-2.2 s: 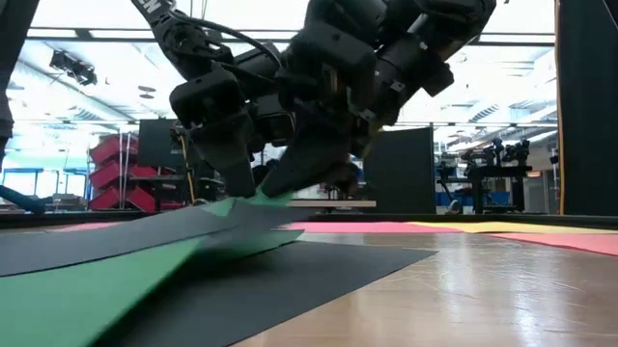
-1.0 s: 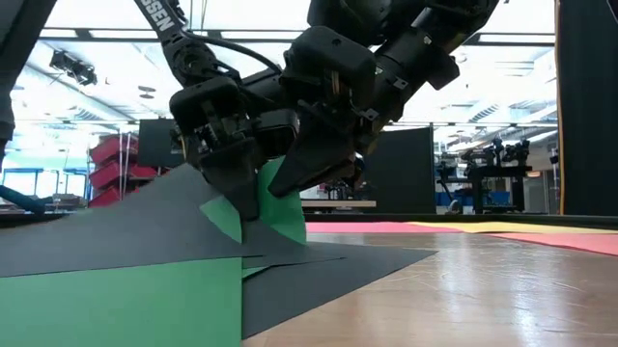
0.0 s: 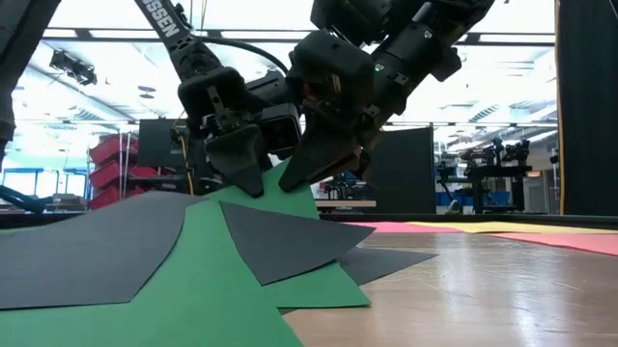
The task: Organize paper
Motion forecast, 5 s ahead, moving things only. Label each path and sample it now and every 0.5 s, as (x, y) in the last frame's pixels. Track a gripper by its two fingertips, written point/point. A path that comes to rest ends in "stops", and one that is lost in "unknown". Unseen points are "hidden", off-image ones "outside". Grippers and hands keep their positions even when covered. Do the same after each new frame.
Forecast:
green paper sheet: (270, 241) (301, 220) (314, 214) (314, 216) (323, 243) (323, 243) (329, 244) (343, 246) (357, 248) (341, 254) (328, 262)
green paper sheet: (154, 289) (217, 293) (241, 294) (241, 294) (241, 294) (241, 294) (232, 294) (208, 294) (183, 294) (162, 269) (143, 248)
black paper sheet: (82, 253) (103, 251) (109, 253) (107, 257) (106, 260) (106, 260) (98, 260) (78, 259) (58, 258) (63, 243) (69, 231)
black paper sheet: (256, 241) (273, 233) (282, 234) (284, 241) (285, 248) (285, 248) (284, 249) (282, 253) (280, 256) (253, 247) (230, 239)
red paper sheet: hidden (164, 227) (164, 227) (164, 227) (164, 227) (164, 227) (165, 227) (167, 227) (169, 227) (188, 222) (203, 217)
robot's left gripper: (261, 196)/(261, 196) (270, 177)/(270, 177) (290, 154)/(290, 154) (301, 153)/(301, 153) (290, 130)/(290, 130) (265, 158)/(265, 158) (160, 223)/(160, 223) (119, 239)/(119, 239) outside (42, 247)/(42, 247) (91, 236)/(91, 236)
robot's right gripper: (283, 188)/(283, 188) (288, 153)/(288, 153) (303, 123)/(303, 123) (341, 70)/(341, 70) (372, 122)/(372, 122) (347, 216)/(347, 216) (344, 215)/(344, 215) (343, 241)/(343, 241) (390, 252)/(390, 252) (424, 263)/(424, 263) (442, 268)/(442, 268)

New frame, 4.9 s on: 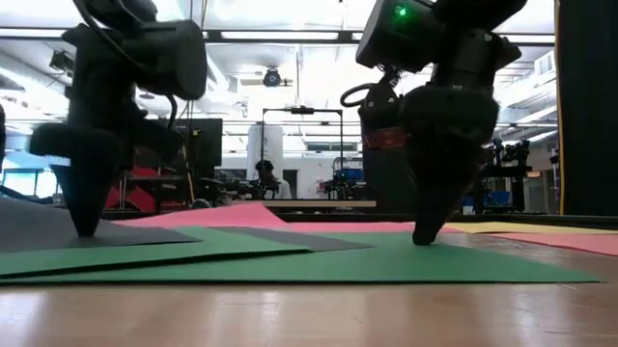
green paper sheet: (328, 259) (328, 272) (328, 284) (328, 284) (328, 284) (328, 284) (328, 284) (327, 284) (324, 284) (315, 232) (326, 246)
green paper sheet: (145, 249) (135, 247) (126, 246) (126, 245) (126, 245) (126, 245) (126, 245) (126, 245) (126, 245) hidden (116, 244)
black paper sheet: (68, 231) (75, 231) (82, 231) (106, 242) (106, 242) (106, 242) (106, 242) (106, 242) (106, 242) hidden (97, 242)
black paper sheet: (232, 239) (222, 238) (212, 237) (212, 239) (212, 239) (212, 239) (212, 239) (212, 239) (212, 239) hidden (198, 239)
red paper sheet: (203, 218) (202, 214) (201, 211) (198, 212) (198, 212) (198, 212) (198, 212) (198, 212) (198, 212) hidden (174, 226)
robot's left gripper: (86, 238)/(86, 238) (100, 232)/(100, 232) (86, 221)/(86, 221) (155, 161)/(155, 161) (207, 193)/(207, 193) (176, 231)/(176, 231) (131, 202)/(131, 202) (261, 229)/(261, 229) (195, 245)/(195, 245) (122, 276)/(122, 276) (135, 276)/(135, 276)
robot's right gripper: (438, 267)/(438, 267) (469, 274)/(469, 274) (493, 277)/(493, 277) (484, 274)/(484, 274) (416, 205)/(416, 205) (482, 213)/(482, 213) (509, 237)/(509, 237) (583, 237)/(583, 237) (609, 291)/(609, 291) (499, 274)/(499, 274) (496, 268)/(496, 268)

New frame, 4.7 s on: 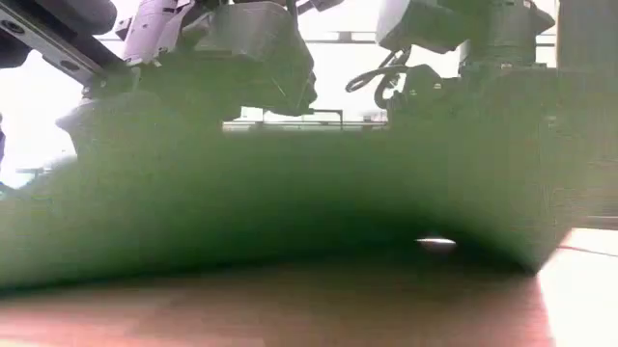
green paper sheet: (309, 198) (338, 278) (349, 274) (352, 274) (353, 274) (356, 272) (366, 271) (378, 271) (387, 271) (393, 269) (394, 268)
black paper sheet: hidden (198, 239) (198, 239) (198, 239) (197, 239) (187, 240) (178, 242) stops
robot's left gripper: (120, 277)/(120, 277) (162, 269)/(162, 269) (263, 137)/(263, 137) (326, 202)/(326, 202) (328, 217)/(328, 217) (295, 242)/(295, 242) (275, 248)/(275, 248) (278, 247)/(278, 247) (285, 246)/(285, 246) (290, 244)/(290, 244) (311, 145)/(311, 145)
robot's right gripper: (494, 271)/(494, 271) (485, 265)/(485, 265) (470, 217)/(470, 217) (427, 162)/(427, 162) (432, 259)/(432, 259) (518, 291)/(518, 291) (555, 292)/(555, 292) (591, 293)/(591, 293) outside (605, 236)/(605, 236) (444, 89)/(444, 89)

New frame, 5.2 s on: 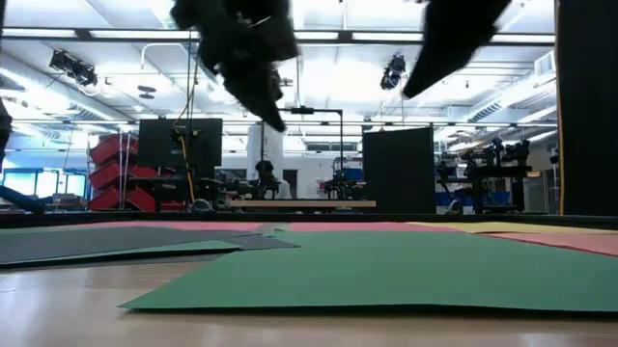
robot's left gripper: (282, 131)/(282, 131) (203, 189)/(203, 189) (182, 206)/(191, 208) (163, 222)/(176, 226) (166, 227)/(179, 229) (177, 227)/(186, 229) (189, 216)/(197, 217) (189, 207)/(197, 208) (153, 196)/(163, 195) (107, 197)/(124, 196) (101, 216)/(117, 216)
robot's right gripper: (406, 97)/(406, 97) (298, 135)/(299, 136) (294, 137)/(298, 144) (298, 140)/(304, 149) (302, 143)/(308, 152) (298, 166)/(305, 176) (283, 164)/(290, 176) (285, 166)/(292, 178) (285, 164)/(289, 177) (282, 154)/(284, 168) (271, 169)/(277, 179)

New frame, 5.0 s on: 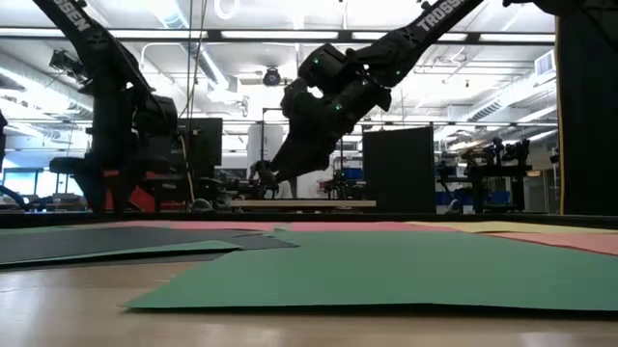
green paper sheet: (104, 245) (104, 245) (104, 245) (104, 245) (106, 240) (106, 236) (106, 232) (105, 238) (105, 243) stops
black paper sheet: (95, 241) (95, 241) (95, 241) (95, 241) (101, 237) (104, 233) (104, 230) (100, 235) (96, 240) stops
red paper sheet: (179, 226) (179, 226) (179, 226) (179, 226) (198, 215) (198, 209) (205, 200) (194, 210) (183, 221) (179, 226) (179, 226)
robot's left gripper: (101, 216)/(117, 216) (84, 219)/(101, 220) (85, 228)/(103, 228) (87, 229)/(104, 229) (105, 225)/(122, 222) (109, 225)/(126, 221) (138, 221)/(153, 215) (167, 213)/(180, 204) (189, 202)/(198, 192) (167, 181)/(178, 180) (155, 185)/(169, 183)
robot's right gripper: (271, 169)/(277, 179) (257, 192)/(263, 202) (261, 198)/(267, 208) (259, 222)/(265, 231) (260, 223)/(266, 232) (260, 224)/(266, 233) (260, 224)/(266, 233) (260, 224)/(266, 233) (258, 223)/(265, 233) (255, 218)/(262, 227) (254, 217)/(261, 226)

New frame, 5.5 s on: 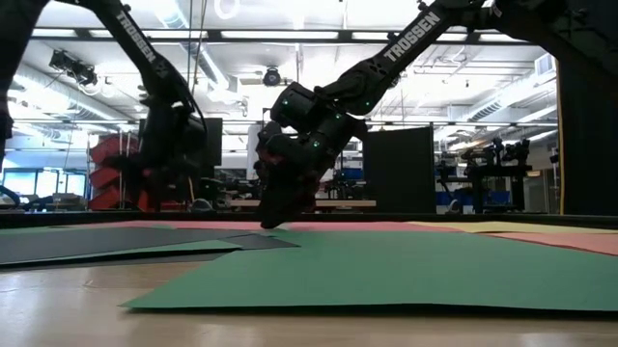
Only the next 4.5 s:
red paper sheet: (179, 226) (179, 226) (190, 220) (203, 212) (203, 199) (193, 195) (196, 196) (200, 196) (208, 194) (212, 199)
robot's left gripper: (133, 206)/(147, 208) (140, 210)/(155, 210) (157, 226)/(172, 226) (175, 225)/(189, 224) (181, 226)/(194, 225) (185, 226)/(197, 225) stops
robot's right gripper: (257, 217)/(264, 227) (259, 217)/(265, 227) (265, 218)/(271, 228) (264, 217)/(270, 226) (246, 196)/(250, 210) (232, 189)/(242, 201) (241, 195)/(254, 201) (239, 170)/(250, 188) (246, 162)/(256, 183) (247, 160)/(255, 179)

